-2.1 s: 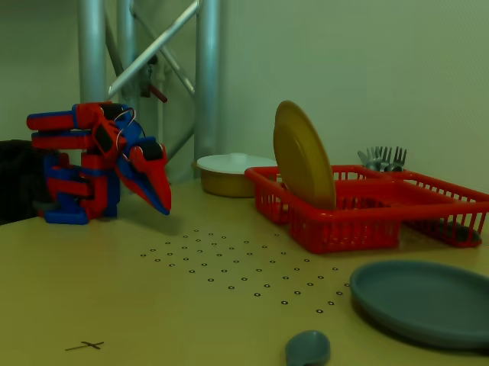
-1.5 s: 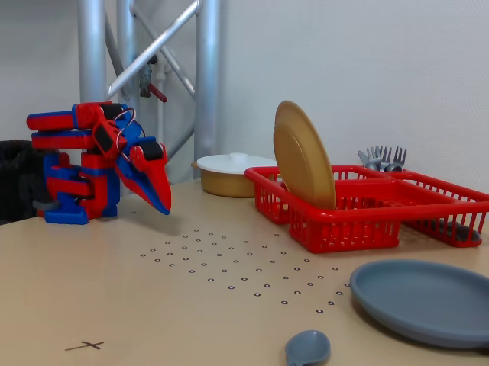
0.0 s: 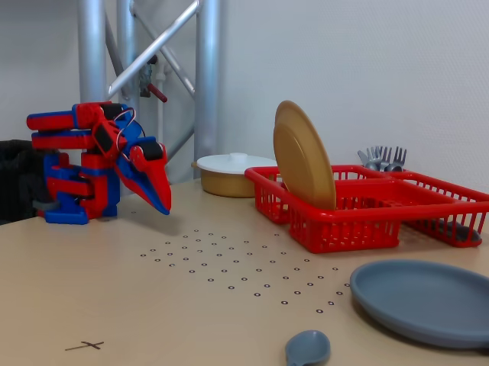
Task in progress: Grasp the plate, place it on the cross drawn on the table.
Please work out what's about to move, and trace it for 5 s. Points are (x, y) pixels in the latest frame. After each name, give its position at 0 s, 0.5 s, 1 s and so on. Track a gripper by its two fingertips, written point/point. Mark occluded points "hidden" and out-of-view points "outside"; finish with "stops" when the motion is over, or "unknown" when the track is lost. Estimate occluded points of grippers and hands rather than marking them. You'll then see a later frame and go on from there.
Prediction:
gold plate: (305, 161) (305, 161) (305, 161) (305, 161) (305, 161) (305, 161) (305, 161) (307, 161) (313, 160) (320, 160) (322, 150)
gripper: (170, 213)/(170, 213) (170, 213)/(171, 212) (175, 213)/(189, 202) (220, 136)/(229, 129) (243, 111)/(259, 97) (257, 123)/(275, 108) (270, 152)/(292, 136) (280, 154)/(298, 140) (282, 164)/(291, 157) (283, 162)/(286, 160) (290, 153)/(290, 152)

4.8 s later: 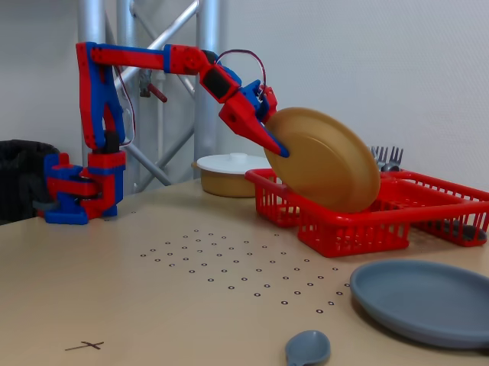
gold plate: (322, 160) (322, 136) (303, 122) (257, 124) (211, 125) (158, 166) (107, 253) (106, 299) (104, 345) (104, 363) (104, 363)
gripper: (287, 157)/(288, 157) (293, 145)/(293, 145) (288, 88)/(288, 88) (218, 62)/(218, 62) (163, 89)/(164, 88) (119, 145)/(120, 145) (55, 197)/(56, 197) (26, 258)/(26, 258) (15, 318)/(24, 314) (27, 280)/(40, 273) (142, 155)/(142, 155)

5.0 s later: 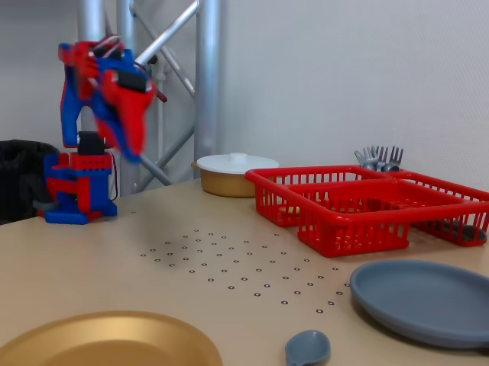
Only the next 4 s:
gripper: (142, 155)/(142, 155) (170, 166)/(170, 166) (172, 191)/(173, 191) (166, 213)/(166, 213) stops

